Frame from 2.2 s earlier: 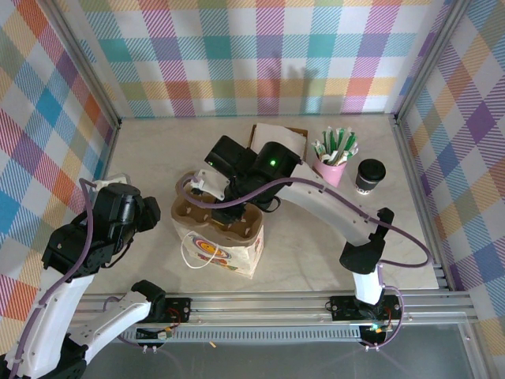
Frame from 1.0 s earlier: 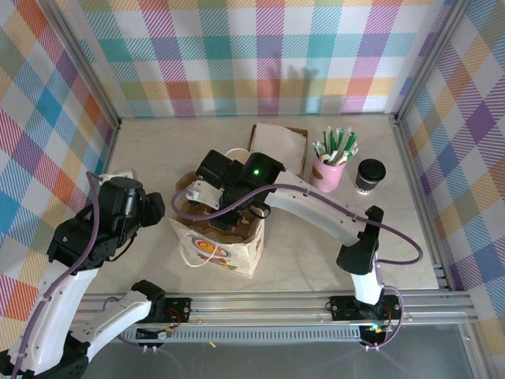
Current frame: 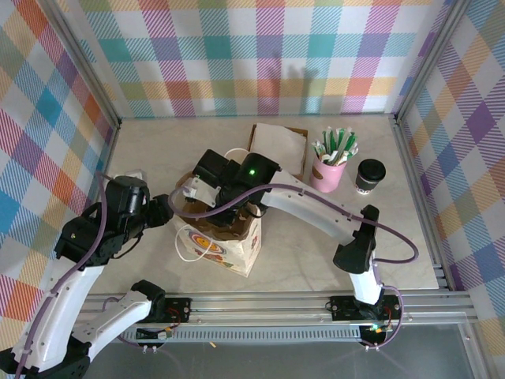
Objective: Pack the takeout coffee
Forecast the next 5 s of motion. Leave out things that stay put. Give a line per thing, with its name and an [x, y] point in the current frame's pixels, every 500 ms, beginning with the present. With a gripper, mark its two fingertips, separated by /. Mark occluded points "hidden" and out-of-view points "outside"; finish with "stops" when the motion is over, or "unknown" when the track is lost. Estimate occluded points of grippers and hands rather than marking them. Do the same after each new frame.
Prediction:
printed paper bag: [219, 233] [217, 235] [215, 238] [215, 238] [215, 237] [216, 235] [224, 235] [232, 237] stops
brown pulp cup carrier: [217, 220] [218, 227] [218, 233] [219, 236] [220, 237] [223, 237] [231, 238] [239, 242] stops
robot's left gripper: [146, 207]/[166, 202] [161, 206]/[180, 202] [157, 213]/[175, 209] [152, 216]/[171, 211] [164, 218]/[175, 215] [177, 221]/[177, 221] [185, 216]/[187, 216] [163, 188]/[180, 187] [220, 187]/[227, 196] [224, 197]/[231, 213] [229, 193]/[234, 207]
robot's right gripper: [215, 218]/[217, 212] [212, 215]/[214, 209] [213, 222]/[215, 217] [213, 223]/[215, 218] [221, 226]/[224, 218] [237, 231]/[240, 220] [245, 227]/[250, 212] [242, 226]/[248, 207] [262, 220]/[272, 202] [272, 225]/[283, 207] [273, 227]/[284, 209]

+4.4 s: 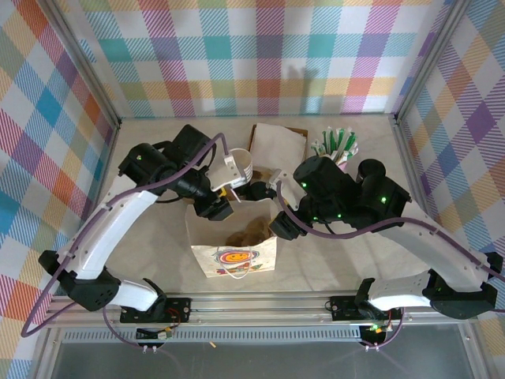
printed paper bag: [232, 237] [232, 237] [233, 236] [237, 237] [261, 239] [267, 238] [266, 236] [266, 235] [273, 234] [275, 232] [275, 230]
brown pulp cup carrier: [239, 242] [240, 241] [240, 240] [245, 240] [264, 240] [270, 239] [270, 237] [271, 235] [278, 235] stops
robot's left gripper: [224, 196]/[231, 211] [228, 194]/[234, 209] [227, 197]/[231, 206] [231, 204]/[231, 204] [247, 222]/[247, 222] [251, 220]/[251, 220] [251, 218]/[251, 218] [238, 224]/[238, 224] [248, 221]/[248, 221] [250, 220]/[250, 220] [250, 216]/[250, 216]
robot's right gripper: [272, 223]/[283, 205] [273, 227]/[284, 209] [273, 228]/[283, 210] [278, 222]/[291, 205] [305, 195]/[323, 185] [292, 192]/[303, 185] [280, 206]/[288, 200] [269, 209]/[277, 203] [267, 214]/[273, 207] [270, 214]/[277, 206] [270, 212]/[277, 204]

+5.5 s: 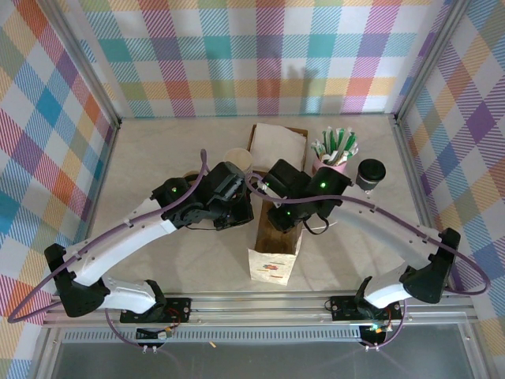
printed paper bag: [276, 229] [276, 229] [278, 228] [279, 226] [279, 226] [279, 227] [275, 223] [277, 224] [279, 221] stops
robot's left gripper: [249, 215]/[249, 215] [250, 215]/[250, 215] [250, 215]/[250, 215] [252, 214]/[253, 214] [249, 213]/[250, 213] [252, 213]/[252, 213] [245, 213]/[245, 213] [245, 218]/[245, 218] [246, 216]/[246, 216] [238, 208]/[247, 206] [248, 206]/[248, 206]
robot's right gripper: [276, 221]/[280, 217] [275, 220]/[278, 218] [274, 226]/[278, 223] [271, 229]/[275, 226] [273, 232]/[276, 229] [270, 232]/[274, 229] [264, 228]/[272, 222] [264, 220]/[272, 213] [268, 212]/[272, 210] [263, 205]/[269, 202] [264, 198]/[267, 197]

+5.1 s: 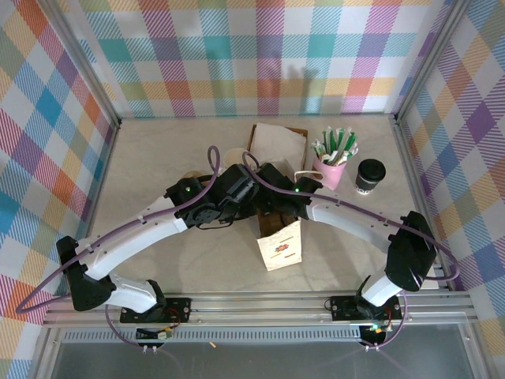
robot's right gripper: [264, 198]/[268, 197] [263, 201]/[267, 200] [263, 211]/[267, 210] [265, 219]/[269, 218] [267, 205]/[273, 203] [268, 204]/[274, 202] [261, 204]/[268, 202] [265, 212]/[271, 210] [268, 219]/[283, 212] [265, 217]/[287, 208] [264, 214]/[278, 209]

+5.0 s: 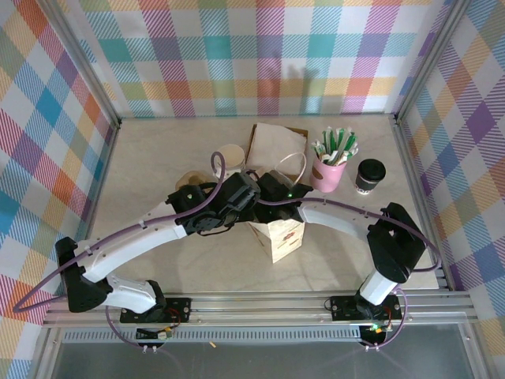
robot's left gripper: [246, 206]/[246, 206] [244, 208]/[244, 208] [242, 209]/[242, 209] [244, 210]/[244, 210] [244, 211]/[244, 211] [243, 213]/[243, 213] [245, 213]/[245, 213] [245, 213]/[245, 213] [244, 212]/[244, 212] [243, 215]/[243, 215] [240, 218]/[241, 218]
robot's right gripper: [264, 214]/[277, 209] [273, 219]/[283, 215] [274, 216]/[282, 212] [271, 208]/[280, 204] [260, 195]/[268, 192] [258, 193]/[267, 190] [257, 198]/[266, 195] [259, 206]/[269, 202] [260, 210]/[269, 206] [261, 207]/[275, 201] [263, 209]/[277, 203]

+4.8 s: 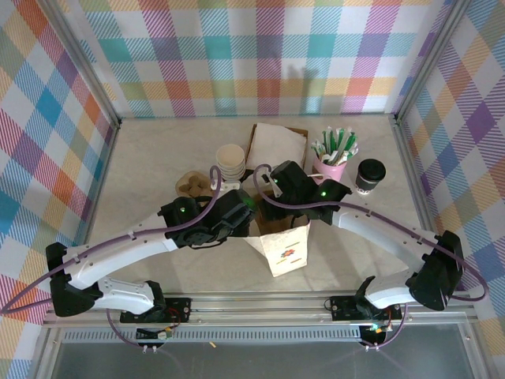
printed paper bag: [277, 225] [277, 223] [278, 222] [279, 221] [280, 221] [281, 220] [282, 220] [282, 215] [284, 210] [284, 211] [284, 215]
brown pulp cup carrier: [279, 225] [278, 224] [278, 223] [279, 223] [280, 222] [280, 222] [282, 221] [282, 215] [282, 208] [282, 212] [282, 218]
robot's left gripper: [240, 219]/[240, 219] [242, 216]/[242, 216] [243, 215]/[243, 215] [243, 214]/[243, 214] [245, 214]/[245, 214] [245, 213]/[245, 213] [245, 213]/[245, 213] [244, 211]/[244, 211] [243, 210]/[244, 210] [246, 206]/[247, 206] [245, 209]/[255, 209]
robot's right gripper: [264, 207]/[276, 202] [262, 215]/[279, 207] [263, 220]/[281, 211] [267, 226]/[284, 216] [266, 229]/[286, 217] [266, 227]/[281, 220] [273, 224]/[282, 218] [276, 218]/[285, 212] [279, 212]/[288, 206] [276, 216]/[285, 210] [274, 220]/[281, 214]

